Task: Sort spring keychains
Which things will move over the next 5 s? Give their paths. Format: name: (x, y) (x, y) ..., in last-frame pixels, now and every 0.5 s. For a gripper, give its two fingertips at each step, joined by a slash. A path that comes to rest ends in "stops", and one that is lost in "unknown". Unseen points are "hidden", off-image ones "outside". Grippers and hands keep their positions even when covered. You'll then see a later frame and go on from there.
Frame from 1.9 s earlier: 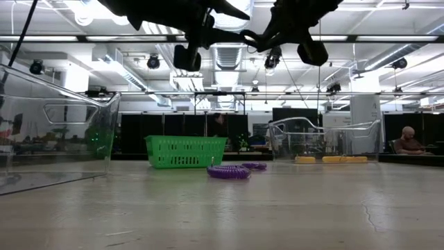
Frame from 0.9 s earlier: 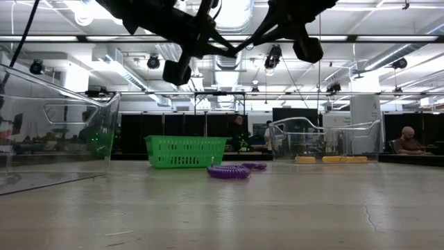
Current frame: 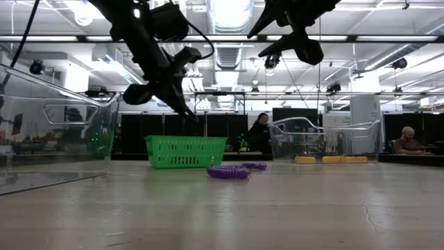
black spring keychain: (190, 117) (187, 128) hidden hidden hidden hidden hidden hidden hidden hidden hidden
purple spring keychain: (254, 167) (254, 167) (254, 167) (254, 167) (254, 167) (254, 167) (254, 167) (254, 167) (254, 167) (254, 167) (251, 145)
left gripper: (194, 116)/(191, 118) (189, 127)/(185, 128) (186, 135)/(179, 133) (199, 97)/(192, 104) (212, 59)/(204, 75) (212, 36)/(205, 47) (207, 16)/(202, 20) (204, 8)/(200, 8) stops
right gripper: (247, 37)/(258, 56) (247, 38)/(258, 56) (247, 40)/(258, 58) (250, 47)/(262, 65) (253, 54)/(265, 72) (251, 70)/(263, 84) (248, 87)/(259, 98) (242, 125)/(252, 131) (247, 150)/(255, 151) (249, 164)/(257, 163) (246, 145)/(253, 144)

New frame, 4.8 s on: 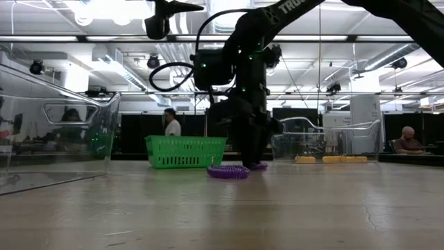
purple spring keychain: (255, 167) (244, 112) (229, 28) hidden hidden hidden hidden hidden hidden hidden hidden
right gripper: (249, 169)/(256, 167) (242, 110)/(247, 110) (227, 20)/(230, 22) outside outside outside outside outside outside outside outside

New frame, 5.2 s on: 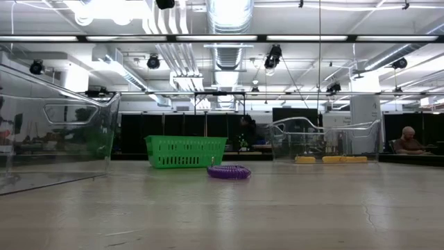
purple spring keychain: hidden hidden hidden (125, 1) (56, 24) (21, 101) (15, 169) (15, 171) stops
left gripper: outside outside outside outside outside (28, 66)/(34, 66) (24, 88)/(32, 85) outside outside outside outside
right gripper: outside outside outside outside outside outside outside outside (207, 78)/(236, 106) (211, 108)/(240, 131) (222, 142)/(252, 156)

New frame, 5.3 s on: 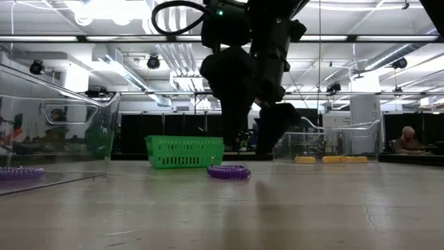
purple spring keychain: (230, 170) (230, 170) (234, 170) (240, 170) (242, 159) (233, 109) (224, 58) (215, 16) (210, 7) (207, 2) hidden
right gripper: (228, 147)/(259, 156) (224, 149)/(255, 157) (232, 156)/(255, 161) (243, 164)/(256, 165) (250, 160)/(255, 159) (240, 109)/(244, 108) (230, 57)/(233, 58) (220, 14)/(223, 17) (215, 6)/(218, 9) (212, 1)/(215, 2) outside

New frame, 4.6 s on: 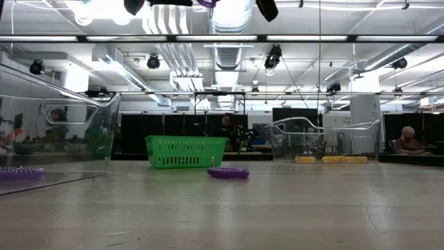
purple spring keychain: (207, 1) hidden hidden hidden hidden (40, 33) (16, 76) (5, 99) hidden hidden hidden
left gripper: (193, 3)/(189, 3) outside outside outside outside (33, 33)/(41, 36) (12, 73)/(19, 75) (1, 93)/(12, 94) (11, 86)/(24, 86) (45, 58)/(59, 57) outside
right gripper: (212, 0)/(214, 1) outside outside outside (208, 0)/(211, 2) (210, 0)/(212, 7) (211, 0)/(212, 8) (213, 0)/(214, 12) (214, 4)/(220, 21) (216, 16)/(229, 36) (229, 48)/(245, 68)

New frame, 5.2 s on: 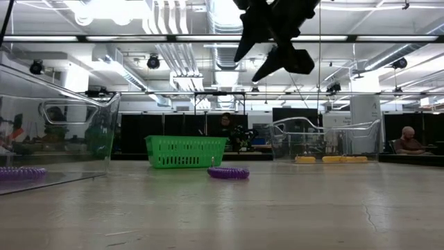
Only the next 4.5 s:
purple spring keychain: (228, 173) (228, 173) (231, 172) (233, 172) (235, 171) (225, 116) (219, 57) (228, 1) hidden hidden
right gripper: (234, 61)/(253, 81) (230, 108)/(250, 124) (233, 129)/(249, 139) (237, 150)/(248, 153) (241, 171)/(247, 167) (232, 115)/(237, 114) (227, 57)/(231, 58) (234, 3)/(239, 5) outside outside

